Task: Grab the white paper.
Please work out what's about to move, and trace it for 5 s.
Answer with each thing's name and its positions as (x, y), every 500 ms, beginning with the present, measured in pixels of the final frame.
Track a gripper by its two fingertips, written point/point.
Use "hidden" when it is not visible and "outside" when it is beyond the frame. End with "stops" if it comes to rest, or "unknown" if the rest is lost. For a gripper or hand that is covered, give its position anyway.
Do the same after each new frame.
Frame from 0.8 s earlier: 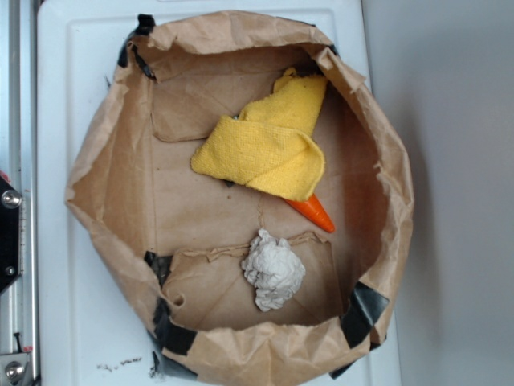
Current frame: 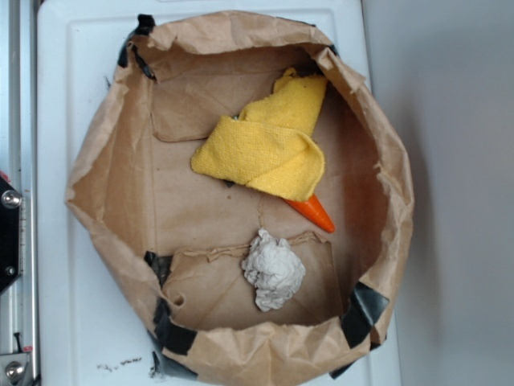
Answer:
black robot gripper: outside outside outside (104, 191)/(147, 263) (175, 183)/(219, 251) (247, 175)/(291, 240) (246, 197)/(290, 261) (228, 227)/(272, 292) (226, 247)/(268, 307) (250, 251)/(284, 301) (273, 256)/(300, 295)

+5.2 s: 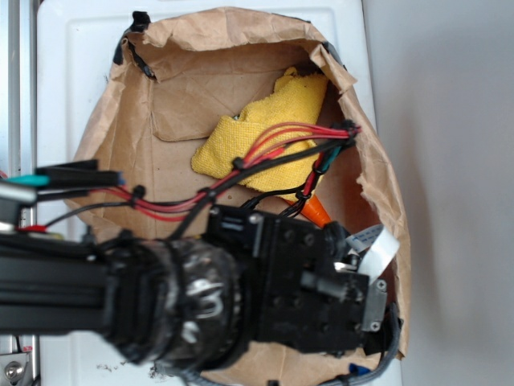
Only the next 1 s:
black robot gripper: (283, 257)/(307, 293) (284, 219)/(308, 255) (285, 180)/(309, 216)

